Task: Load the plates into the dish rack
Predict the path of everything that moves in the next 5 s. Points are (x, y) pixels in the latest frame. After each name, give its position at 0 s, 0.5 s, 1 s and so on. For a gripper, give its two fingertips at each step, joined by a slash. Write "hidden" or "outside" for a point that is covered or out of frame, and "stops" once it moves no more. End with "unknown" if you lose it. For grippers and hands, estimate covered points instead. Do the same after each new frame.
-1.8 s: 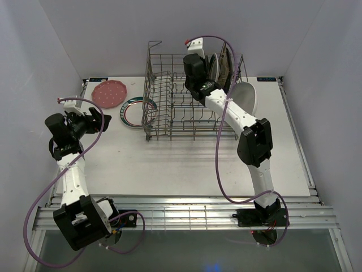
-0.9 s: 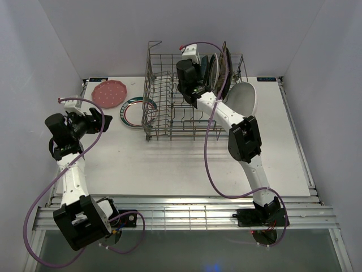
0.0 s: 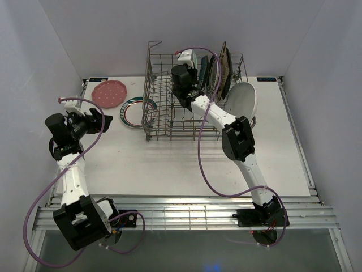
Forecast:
robot's left gripper: (96, 116)/(112, 116) (96, 116)/(112, 116) (96, 116)/(112, 116) (97, 116)/(112, 116) (97, 116)/(112, 116) (97, 116)/(112, 116) (99, 119)/(113, 119) (103, 123)/(115, 121) (104, 120)/(115, 115) (107, 119)/(118, 112) (116, 118)/(126, 110)
robot's right gripper: (196, 70)/(197, 70) (195, 71)/(196, 71) (192, 77)/(192, 77) (195, 78)/(197, 78) (192, 81)/(200, 82) (188, 79)/(204, 79) (182, 93)/(201, 91) (190, 113)/(210, 111) (197, 129)/(216, 124) (204, 138)/(222, 132) (205, 139)/(224, 133)

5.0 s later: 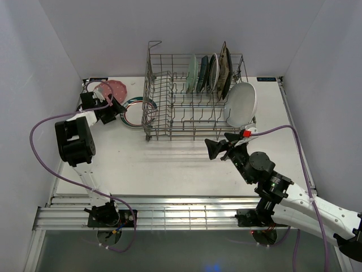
white plate with green and red rim: (139, 112) (139, 112) (139, 112) (141, 110) (136, 112) (123, 116) (115, 114) (110, 115) (108, 114) (111, 113) (117, 114)
robot's left gripper: (116, 117)/(126, 110) (119, 116)/(129, 109) (123, 117)/(129, 113) (127, 113)/(127, 113) (121, 117)/(121, 117) (109, 119)/(109, 119) (99, 117)/(99, 117) (88, 120)/(88, 120) (87, 118)/(87, 118) (88, 115)/(88, 115) (95, 115)/(95, 115)
robot's right gripper: (206, 139)/(224, 133) (208, 138)/(226, 132) (208, 139)/(226, 134) (208, 139)/(226, 133) (207, 140)/(225, 134) (206, 140)/(224, 134) (202, 143)/(219, 136) (198, 145)/(215, 137) (192, 149)/(207, 139) (178, 149)/(190, 137) (152, 136)/(165, 125)

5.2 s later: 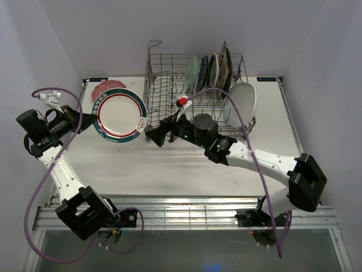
white plate with green and red rim: (119, 115) (130, 119) (134, 121) (138, 122) (152, 109) (184, 94) (210, 87) hidden hidden hidden hidden
robot's left gripper: (98, 115)/(98, 115) (109, 117)/(109, 117) (112, 117)/(112, 117) (111, 116)/(117, 120) (110, 116)/(117, 120) (109, 116)/(117, 120) stops
robot's right gripper: (146, 132)/(159, 122) (147, 126)/(155, 121) (153, 119)/(154, 119) (157, 122)/(158, 122) (172, 112)/(173, 111) (201, 101)/(202, 101) (223, 93)/(224, 93) (233, 97)/(234, 97) (231, 100)/(232, 100) (227, 99)/(228, 99) (224, 101)/(225, 101)

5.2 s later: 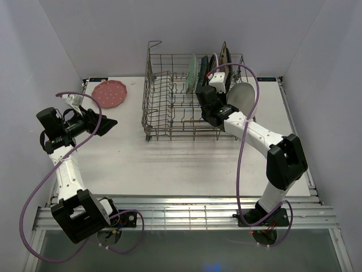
robot's left gripper: (107, 116)/(117, 121) (107, 116)/(117, 121) (106, 116)/(116, 121) (104, 117)/(115, 120) (99, 114)/(111, 117) (90, 100)/(103, 107) (100, 91)/(113, 99) (111, 95)/(123, 104) (113, 96)/(123, 104) (118, 100)/(121, 103) (120, 103)/(120, 103)
robot's right gripper: (223, 101)/(225, 101) (222, 100)/(228, 100) (222, 100)/(242, 102) (218, 114)/(238, 114) (211, 126)/(229, 123) (209, 130)/(226, 125) (208, 130)/(224, 125) (207, 131)/(223, 126) stops

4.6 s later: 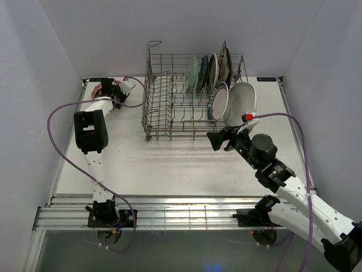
pink dotted plate: (108, 94) (106, 95) (106, 101) (101, 109) (98, 107) (96, 95) (101, 75) (111, 63) (132, 61) (157, 65) (174, 73)
robot's left gripper: (118, 100)/(121, 103) (120, 103)/(120, 103) (121, 107)/(121, 107) (117, 111)/(117, 111) (108, 103)/(108, 103) (104, 91)/(104, 91) (104, 68)/(104, 68) (107, 59)/(107, 59) (126, 56)/(126, 56) (153, 56)/(153, 56) (173, 67)/(173, 67)

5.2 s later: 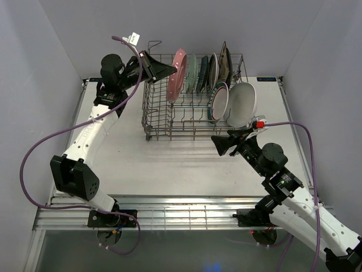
pink dotted plate: (177, 75) (181, 76) (186, 80) (193, 85) (202, 93) (202, 93) (204, 97) (202, 95) (200, 94) (200, 95) (198, 99)
robot's left gripper: (176, 68)/(176, 68) (182, 70)/(182, 70) (188, 73)/(188, 73) (198, 78)/(198, 78) (206, 86)/(206, 86) (207, 85)/(207, 85) (208, 87)/(208, 87) (205, 87)/(205, 87) (205, 85)/(205, 85) (205, 88)/(205, 88) (203, 91)/(203, 91)
robot's right gripper: (212, 136)/(227, 130) (213, 135)/(227, 130) (214, 135)/(229, 130) (216, 137)/(230, 132) (218, 139)/(233, 133) (219, 140)/(233, 134) stops

